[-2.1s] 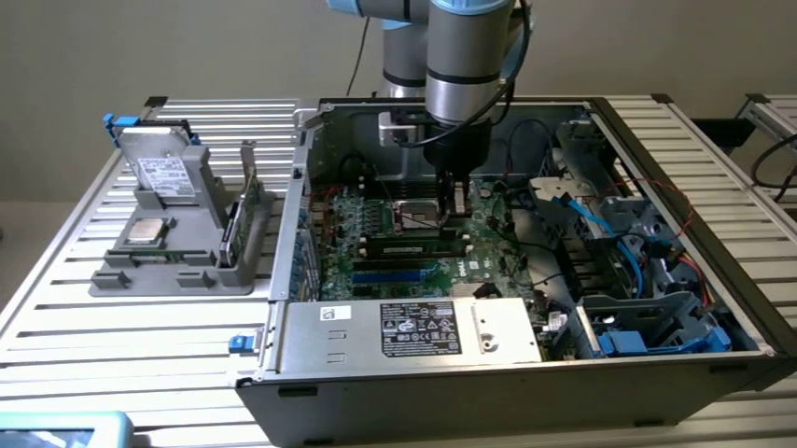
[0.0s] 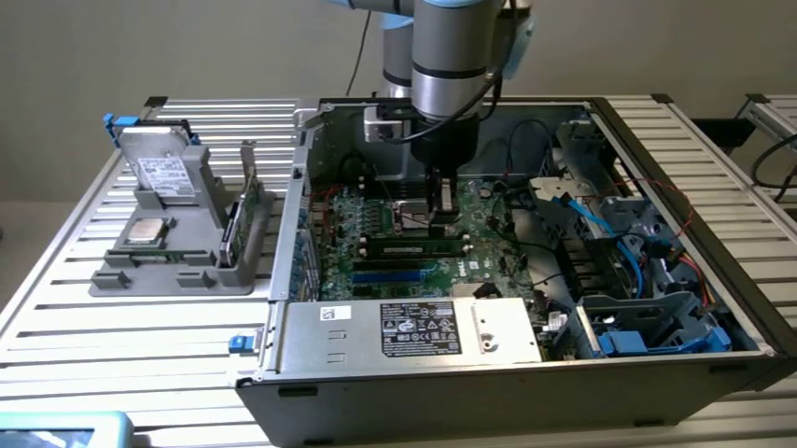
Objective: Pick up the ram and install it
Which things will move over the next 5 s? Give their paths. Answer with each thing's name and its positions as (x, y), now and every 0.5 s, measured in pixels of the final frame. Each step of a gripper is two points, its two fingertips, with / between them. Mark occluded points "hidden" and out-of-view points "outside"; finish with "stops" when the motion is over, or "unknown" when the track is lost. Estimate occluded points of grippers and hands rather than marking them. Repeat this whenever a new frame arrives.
gripper: (432, 236)/(432, 236) (415, 236)/(415, 237) (410, 238)/(410, 239) (407, 238)/(408, 239) (406, 238)/(406, 238) (406, 239)/(406, 239) (406, 240)/(406, 240) (406, 241)/(406, 242) (405, 242)/(405, 243) (405, 242)/(405, 242) (410, 235)/(410, 235)

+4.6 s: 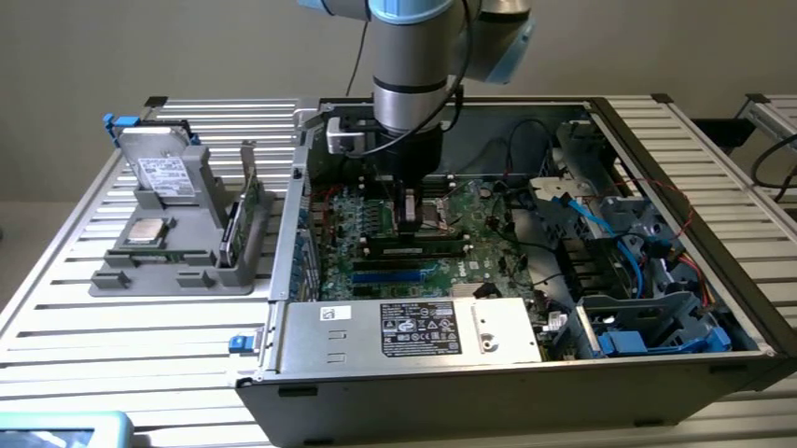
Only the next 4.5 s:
gripper: (406, 240)/(406, 241) (412, 234)/(413, 234) stops

